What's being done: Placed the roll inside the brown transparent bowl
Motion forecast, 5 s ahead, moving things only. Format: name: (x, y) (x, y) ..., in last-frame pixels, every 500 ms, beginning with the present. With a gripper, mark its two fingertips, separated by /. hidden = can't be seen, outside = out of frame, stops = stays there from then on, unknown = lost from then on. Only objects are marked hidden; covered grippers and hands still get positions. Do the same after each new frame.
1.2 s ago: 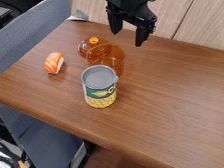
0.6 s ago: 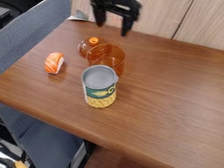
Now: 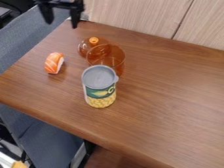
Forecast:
salmon sushi roll: (54, 63) (54, 63) (54, 63) (54, 63) (53, 63) (54, 59) (66, 38) (82, 38) (94, 50) (96, 56) (98, 59)
black robot gripper: (49, 24)/(75, 28) (37, 41)/(61, 45) (38, 53)/(62, 56) (40, 59)/(62, 62) (42, 61)/(61, 64) (46, 59)/(62, 62) (57, 38)/(75, 41) (73, 38)/(91, 41) (86, 50)/(103, 54) (88, 55)/(106, 59) (90, 59)/(108, 63)

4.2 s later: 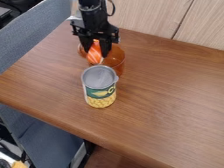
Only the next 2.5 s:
salmon sushi roll: (95, 54) (97, 57) (99, 60) (100, 62) stops
black robot gripper: (87, 53)/(105, 57) (89, 57)/(107, 60) (91, 61)/(109, 64) (91, 60)/(111, 64) (90, 55)/(113, 61) (84, 33)/(108, 38)

